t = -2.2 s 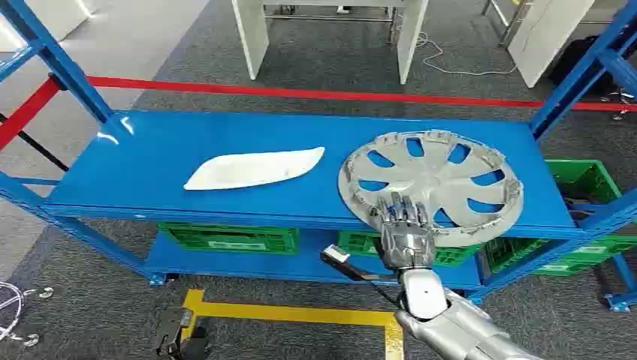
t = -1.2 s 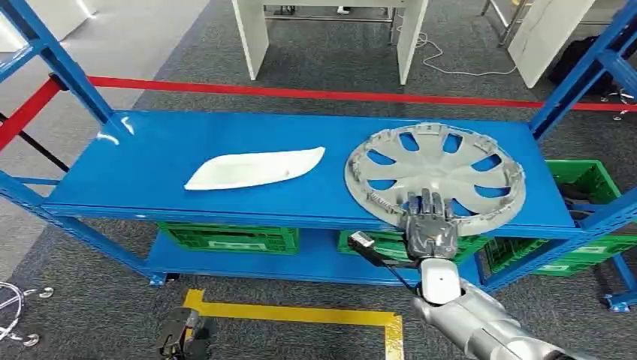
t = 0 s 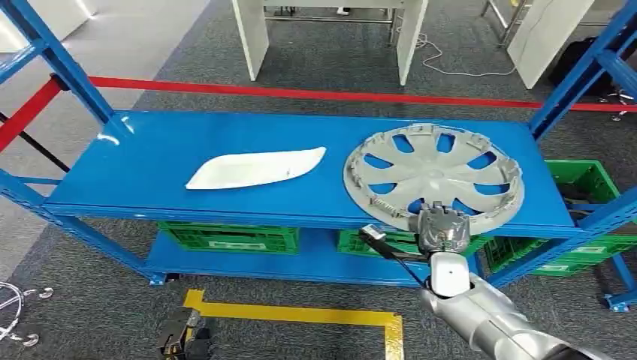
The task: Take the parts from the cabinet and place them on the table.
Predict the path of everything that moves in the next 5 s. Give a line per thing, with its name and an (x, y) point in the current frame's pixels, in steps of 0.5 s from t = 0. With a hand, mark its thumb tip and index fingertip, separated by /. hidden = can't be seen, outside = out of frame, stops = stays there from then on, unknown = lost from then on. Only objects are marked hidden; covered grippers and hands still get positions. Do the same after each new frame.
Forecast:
grey plastic hubcap: (434, 179) (433, 181) (430, 179) (421, 175) (390, 166) (346, 168) (373, 178) (416, 194) (426, 213) (423, 244) (431, 248)
white curved plastic cover: (255, 169) (255, 169) (255, 167) (254, 167) (248, 166) (248, 164) (251, 166) (249, 160) (244, 148) (269, 129) (270, 119)
right robot hand: (419, 216)/(425, 204) (416, 213)/(421, 200) (407, 200)/(415, 185) (407, 194)/(411, 173) (397, 190)/(399, 166) (389, 211)/(388, 191) (430, 207)/(444, 191) (457, 191)/(484, 182) (451, 187)/(478, 186) (453, 187)/(479, 186) (460, 184)/(527, 176)

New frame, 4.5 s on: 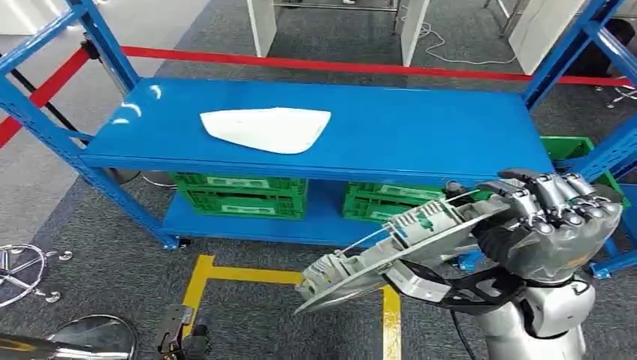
grey plastic hubcap: (423, 244) (431, 248) (440, 253) (448, 258) (443, 253) (448, 248) (457, 246) stops
white curved plastic cover: (269, 129) (270, 119) (271, 109) (273, 98) (281, 95) stops
right robot hand: (453, 187)/(479, 186) (460, 184)/(527, 176) (467, 181)/(576, 165) (475, 178)/(624, 155) (478, 177)/(632, 163) (482, 176)/(635, 167) (483, 175)/(635, 167) (483, 175)/(635, 168) (484, 173)/(635, 169) (486, 173)/(635, 172) (487, 173)/(635, 175)

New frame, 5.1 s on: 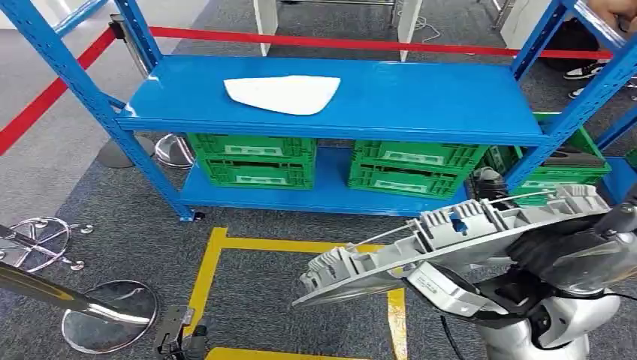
grey plastic hubcap: (454, 246) (454, 246) (454, 245) (455, 242) (456, 239) (463, 239) (470, 239) (471, 239) (471, 240) (468, 248) (471, 253)
white curved plastic cover: (284, 93) (284, 93) (292, 87) (291, 73) (290, 60) (295, 51) (300, 42) (300, 32) (300, 23) (299, 12) (305, 4)
right robot hand: (487, 173)/(635, 175) (487, 174)/(635, 177) (487, 180)/(635, 187) (483, 185)/(635, 191) (479, 189)/(635, 196) (486, 190)/(635, 200) (493, 190)/(635, 204) (493, 191)/(635, 206) (493, 193)/(635, 208) (491, 202)/(635, 216) (496, 208)/(635, 223)
left robot hand: (200, 330)/(197, 351) (200, 330)/(197, 351) (201, 327)/(201, 348) (202, 326)/(201, 347) (202, 324)/(200, 345) (202, 323)/(200, 344) (202, 322)/(199, 343) (201, 323)/(198, 344) (203, 320)/(200, 341) (216, 301)/(209, 326) (224, 289)/(214, 315)

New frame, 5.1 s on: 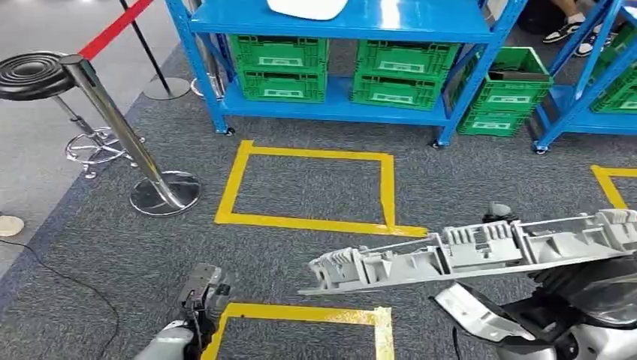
grey plastic hubcap: (474, 253) (479, 250) (483, 249) (485, 247) (488, 246) (489, 246) (489, 246) (527, 261) (535, 257) (538, 255) (543, 254)
white curved plastic cover: (309, 3) (300, 2) (298, 1) (300, 2) (302, 2) (277, 2) (234, 2) (171, 3) (96, 12) (22, 26) hidden
right robot hand: (499, 208)/(635, 224) (508, 205)/(635, 224) (514, 203)/(635, 224) (519, 202)/(635, 224) (524, 201)/(635, 224) (528, 200)/(635, 224) (532, 198)/(635, 224) (568, 219)/(635, 244) (574, 216)/(635, 244) (579, 214)/(635, 244) (588, 214)/(635, 243)
left robot hand: (224, 288)/(214, 314) (222, 291)/(212, 316) (214, 293)/(205, 317) (202, 293)/(194, 318) (191, 293)/(183, 318) (190, 294)/(182, 319) (196, 296)/(188, 320) stops

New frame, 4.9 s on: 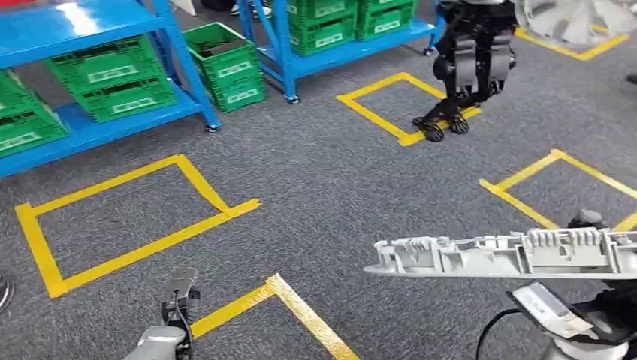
grey plastic hubcap: (542, 255) (544, 252) (546, 250) (548, 249) (550, 249) (553, 247) (568, 249) (574, 250) (577, 249) (580, 247) (582, 246)
right robot hand: (588, 215)/(635, 244) (589, 213)/(635, 242) (590, 211)/(635, 240) (592, 210)/(635, 239) (594, 209)/(635, 238) (601, 208)/(635, 237) (629, 214)/(635, 242) (635, 218)/(635, 244) stops
left robot hand: (195, 294)/(187, 318) (196, 302)/(187, 324) (197, 310)/(188, 330) (197, 316)/(187, 334) (193, 315)/(184, 334) (197, 317)/(188, 335) (198, 315)/(189, 334) (198, 315)/(190, 334) (199, 318)/(190, 337) (201, 322)/(192, 340) (204, 325)/(193, 343)

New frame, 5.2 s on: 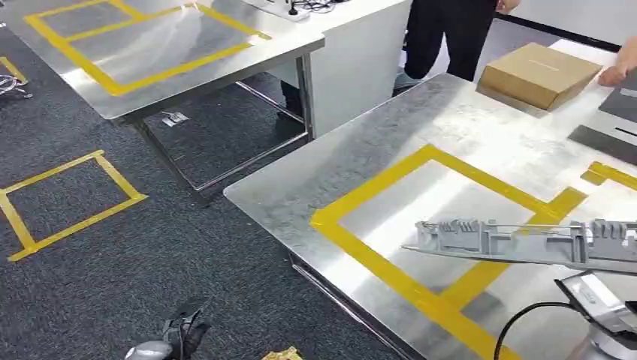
grey plastic hubcap: (583, 246) (581, 244) (580, 244) (574, 243) (572, 243) (571, 243) (570, 244) (557, 240) (530, 233) (493, 214) (470, 203)
right robot hand: (635, 216)/(635, 241) (634, 212)/(635, 239) (634, 210)/(635, 238) (631, 206)/(635, 236) (630, 205)/(635, 235) (630, 206)/(635, 235) (629, 207)/(635, 236) (611, 198)/(635, 222) (569, 185)/(635, 194) (527, 165)/(633, 126) (495, 164)/(574, 94)
left robot hand: (205, 326)/(194, 344) (204, 344)/(193, 356) (203, 346)/(192, 357) (206, 346)/(195, 357) (205, 341)/(194, 355) (205, 338)/(194, 354) (208, 336)/(197, 353) stops

